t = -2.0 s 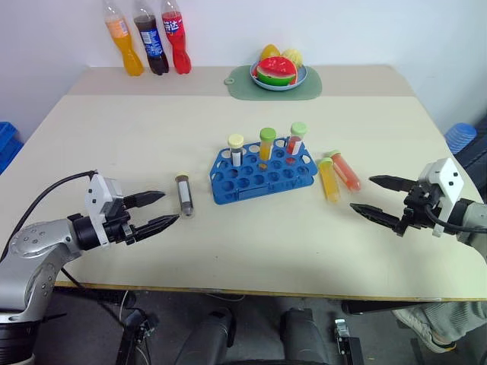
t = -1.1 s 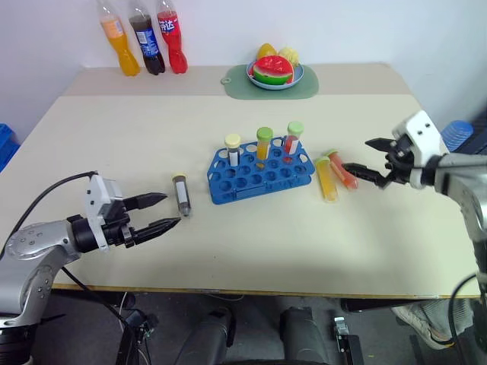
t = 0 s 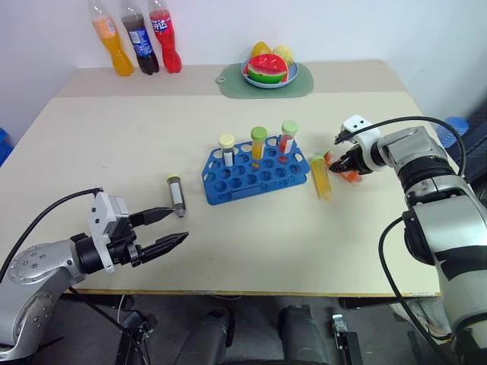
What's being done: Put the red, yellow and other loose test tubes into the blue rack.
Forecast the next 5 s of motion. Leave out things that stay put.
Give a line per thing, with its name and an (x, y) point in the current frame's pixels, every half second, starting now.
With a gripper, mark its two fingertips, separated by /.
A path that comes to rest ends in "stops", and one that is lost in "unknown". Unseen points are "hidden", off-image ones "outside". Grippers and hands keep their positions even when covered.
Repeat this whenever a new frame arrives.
red test tube with light green cap: (342, 167) (345, 139) (300, 136) (289, 149) (282, 161) (287, 161) (288, 161) (285, 161) (280, 161) (284, 161) (278, 160)
yellow test tube with light green cap: (321, 178) (319, 178) (313, 178) (309, 177) (309, 176) (321, 177) (323, 181) (323, 201) (295, 197) (251, 151) (249, 155)
dark test tube with cream cap: (177, 195) (175, 196) (170, 198) (166, 199) (164, 201) (168, 199) (168, 199) (166, 199) (162, 201) (166, 199) (160, 202)
blue test tube rack: (255, 171) (253, 171) (247, 172) (244, 173) (241, 173) (245, 173) (246, 173) (243, 173) (239, 173) (243, 173) (237, 174)
dark test tube with cream cap: (228, 153) (226, 153) (220, 153) (216, 154) (213, 155) (217, 155) (219, 154) (215, 155) (212, 155) (215, 155) (208, 156)
yellow test tube with darker green cap: (258, 146) (256, 146) (249, 146) (245, 147) (243, 148) (247, 148) (248, 148) (245, 148) (240, 148) (244, 148) (238, 148)
left gripper: (174, 210)/(189, 233) (178, 202)/(193, 225) (181, 199)/(195, 223) (179, 200)/(194, 223) (178, 200)/(193, 223) (187, 199)/(202, 221) (192, 200)/(207, 222) (190, 198)/(205, 220) (187, 195)/(202, 217) (183, 195)/(200, 214) (181, 192)/(199, 211)
right gripper: (339, 160)/(329, 169) (347, 130)/(332, 140) (306, 127)/(286, 135) (295, 142)/(271, 151) (290, 154)/(257, 169) (306, 157)/(290, 164) (314, 165)/(309, 172) (314, 187)/(308, 200) (294, 186)/(288, 205) (258, 136)/(239, 142) (256, 138)/(237, 145)

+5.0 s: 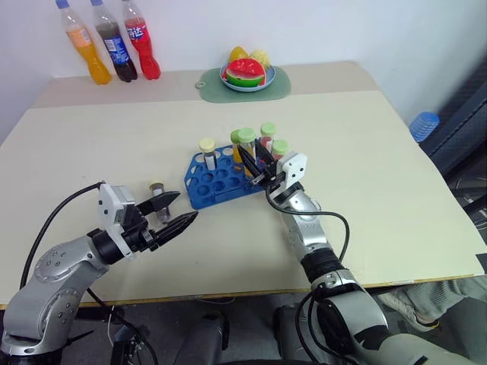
red test tube with light green cap: (278, 160) (276, 162) (278, 163) (284, 163) (289, 163) (290, 164) (290, 164) (288, 163) (288, 163) (279, 164) (279, 164)
yellow test tube with light green cap: (249, 155) (243, 158) (248, 170) (254, 170) (259, 170) (260, 170) (260, 170) (258, 170) (258, 170) (247, 163) (247, 163)
dark test tube with cream cap: (160, 202) (159, 202) (160, 202) (167, 200) (172, 198) (185, 178) (202, 153) (244, 173) (238, 176) (203, 158) (206, 149)
blue test tube rack: (237, 174) (236, 174) (237, 174) (243, 173) (247, 173) (248, 173) (248, 173) (246, 173) (246, 173) (240, 163) (240, 163)
dark test tube with cream cap: (208, 156) (208, 157) (208, 156) (215, 155) (221, 154) (221, 154) (221, 154) (219, 154) (219, 154) (219, 141) (219, 141)
yellow test tube with darker green cap: (238, 148) (237, 149) (238, 149) (245, 149) (250, 148) (251, 148) (251, 148) (249, 148) (249, 148) (248, 141) (248, 141)
left gripper: (181, 192)/(199, 211) (176, 190)/(194, 209) (174, 176)/(196, 192) (155, 151)/(158, 156) (165, 182)/(180, 189) (179, 173)/(193, 178) (195, 155)/(210, 159) (237, 176)/(250, 182) (231, 181)/(246, 180) (197, 161)/(209, 168) (200, 150)/(212, 158)
right gripper: (256, 138)/(237, 145) (250, 144)/(232, 149) (257, 158)/(225, 170) (288, 189)/(277, 217) (293, 179)/(288, 214) (293, 181)/(286, 214) (294, 183)/(285, 215) (311, 185)/(301, 215) (318, 182)/(308, 213) stops

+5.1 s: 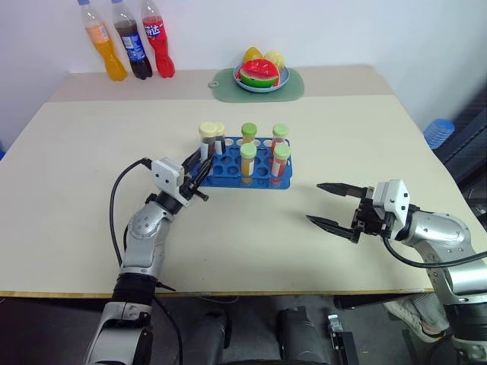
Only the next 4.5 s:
dark test tube with cream cap: (207, 148) (219, 151) (213, 148) (213, 146) (222, 151) (219, 149) (221, 156) (217, 162) stops
left gripper: (201, 148)/(213, 156) (212, 153)/(225, 159) (206, 150)/(218, 155) (207, 147)/(219, 153) (215, 153)/(228, 159) (213, 149)/(225, 157) (214, 157)/(239, 169) (202, 163)/(228, 179) (197, 181)/(221, 197) (192, 191)/(212, 211)

